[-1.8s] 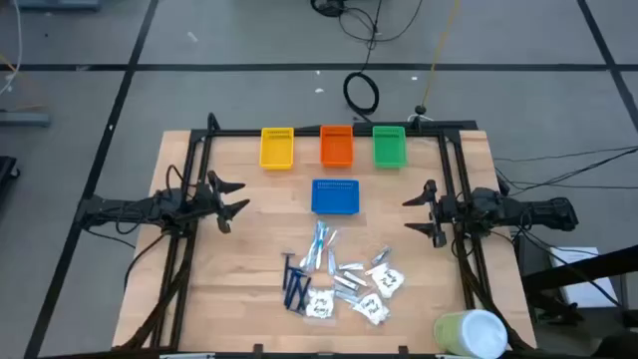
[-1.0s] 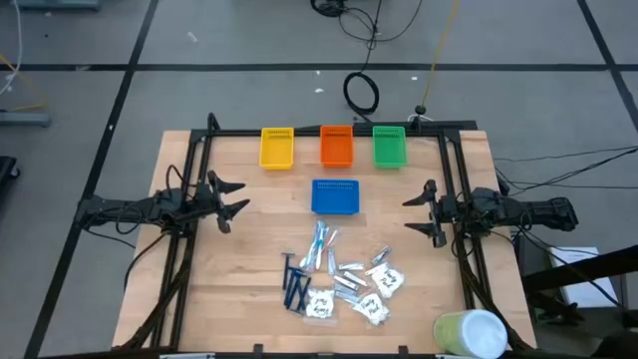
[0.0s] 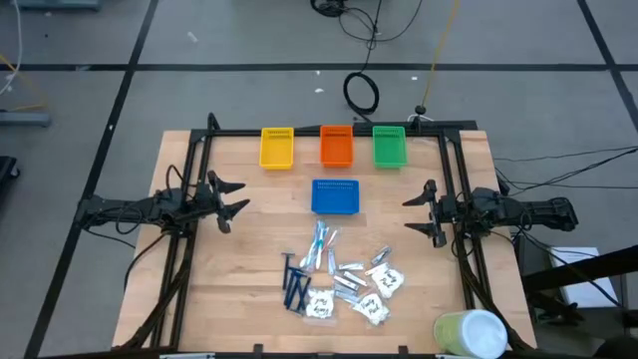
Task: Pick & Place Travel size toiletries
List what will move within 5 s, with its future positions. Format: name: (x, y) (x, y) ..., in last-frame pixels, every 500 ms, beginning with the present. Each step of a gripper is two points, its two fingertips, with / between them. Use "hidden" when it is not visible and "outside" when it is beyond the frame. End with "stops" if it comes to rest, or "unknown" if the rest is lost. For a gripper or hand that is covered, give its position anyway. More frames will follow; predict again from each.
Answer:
robot's right gripper: (405, 225)/(402, 206) (405, 225)/(402, 206) (405, 225)/(402, 206) (405, 225)/(402, 206) (405, 225)/(402, 206) (409, 220)/(404, 204) (413, 214)/(406, 202) (410, 202)/(407, 189) (405, 215)/(401, 199) (377, 249)/(378, 233) (382, 266)/(380, 250)

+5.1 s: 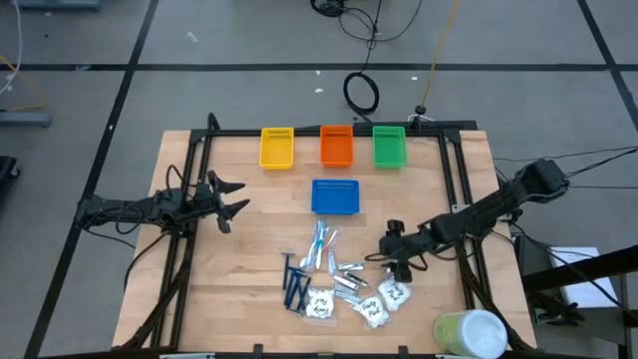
small silver toiletry tube: hidden hidden (378, 255) (375, 252) (361, 244) (343, 226) (332, 216) stops
robot's left gripper: (247, 186)/(251, 201) (247, 186)/(251, 201) (247, 186)/(251, 201) (247, 186)/(251, 201) (247, 186)/(251, 200) (247, 186)/(249, 201) (264, 188)/(267, 204) (319, 208)/(318, 226) (339, 215)/(337, 233) (339, 214)/(338, 231) (338, 220)/(338, 223)
robot's right gripper: (381, 265)/(379, 249) (391, 273)/(389, 258) (379, 261)/(379, 247) (379, 253)/(379, 251) (365, 247)/(365, 244) (342, 225)/(342, 222) (331, 220)/(331, 217) stops

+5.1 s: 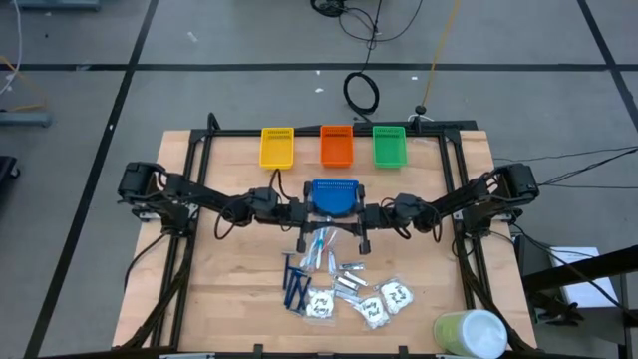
small silver toiletry tube: (328, 220) (300, 174) hidden hidden hidden (282, 156) stops
small silver toiletry tube: (351, 266) (351, 266) (351, 266) (351, 266) (351, 266) (351, 266) (351, 266) (351, 266) (351, 265) (350, 248) (349, 230)
robot's left gripper: (338, 217)/(337, 220) (302, 165)/(303, 167) (279, 134)/(281, 135) (278, 141)/(284, 143) (277, 134)/(289, 143) (295, 152)/(302, 167) (302, 175)/(307, 193) (303, 186)/(306, 204) (302, 186)/(305, 204) (307, 189)/(310, 207) (334, 205)/(332, 225)
robot's right gripper: (330, 224)/(330, 219) (335, 225)/(337, 204) (354, 207)/(360, 190) (354, 207)/(360, 190) (354, 211)/(359, 195) (359, 256)/(359, 238) (354, 276)/(352, 259) (356, 269)/(355, 257) (356, 264)/(355, 262) (343, 236)/(342, 234) (351, 219)/(350, 217)

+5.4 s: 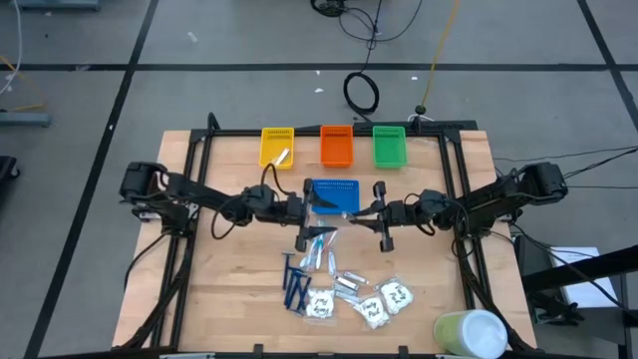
small silver toiletry tube: (349, 216) (350, 218) (350, 218) (350, 215) (326, 192) hidden hidden hidden (279, 149) stops
robot's left gripper: (340, 208)/(338, 228) (352, 208)/(350, 228) (352, 212)/(351, 224) (351, 214)/(351, 217) (339, 195)/(339, 198) (286, 150)/(287, 152) (277, 140)/(279, 141) (274, 140)/(281, 143) (287, 148)/(296, 156) (298, 164)/(304, 178) (301, 176)/(307, 190)
robot's right gripper: (351, 219)/(351, 217) (351, 221)/(351, 219) (351, 221)/(351, 219) (350, 224)/(349, 216) (359, 213)/(364, 193) (369, 208)/(374, 191) (369, 208)/(374, 191) (369, 208)/(374, 191) (367, 217)/(371, 199) (355, 262)/(355, 243) (386, 288)/(385, 269)

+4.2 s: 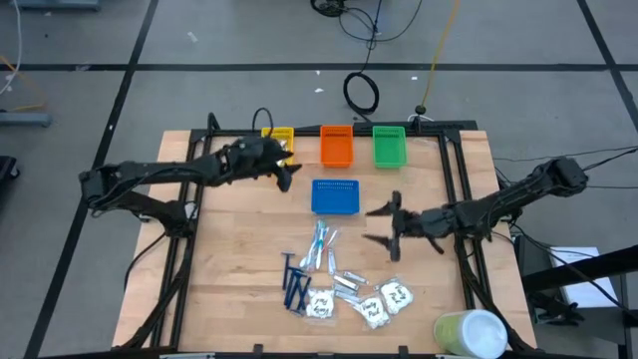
small silver toiletry tube: (385, 284) (385, 284) (385, 284) (387, 283) (389, 281) (390, 280) (388, 272) (374, 238) (366, 203) stops
robot's left gripper: (295, 156)/(302, 167) (300, 171)/(305, 186) (302, 177)/(307, 191) (301, 176)/(307, 190) (301, 175)/(307, 189) (301, 174)/(307, 189) (301, 174)/(307, 189) (301, 174)/(307, 188) (315, 179)/(320, 194) (342, 193)/(344, 211) (365, 197)/(366, 216)
robot's right gripper: (362, 236)/(364, 217) (371, 277)/(369, 259) (392, 286)/(391, 269) (395, 291)/(394, 273) (391, 285)/(390, 269) (392, 281)/(391, 274) (387, 278)/(386, 276) (370, 233)/(371, 231) (362, 195)/(363, 193) (365, 203)/(365, 201) (365, 205)/(365, 202)

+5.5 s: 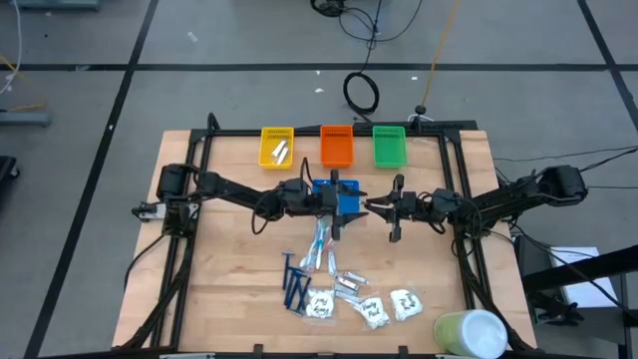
small silver toiletry tube: (367, 203) (362, 200) (358, 197) (316, 176) hidden (280, 151) stops
robot's left gripper: (368, 196)/(368, 213) (367, 202)/(368, 206) (366, 200)/(366, 200) (315, 170)/(315, 171) (274, 147)/(274, 147) (273, 146)/(276, 147) (280, 149)/(287, 154) (311, 179)/(313, 188) (318, 190)/(319, 201) stops
robot's right gripper: (365, 205)/(365, 202) (365, 205)/(365, 203) (363, 211)/(364, 200) (370, 203)/(375, 187) (372, 201)/(377, 188) (372, 201)/(377, 188) (371, 211)/(373, 197) (363, 266)/(361, 250) (359, 287)/(359, 272) (359, 277)/(358, 262) (359, 263)/(359, 253)

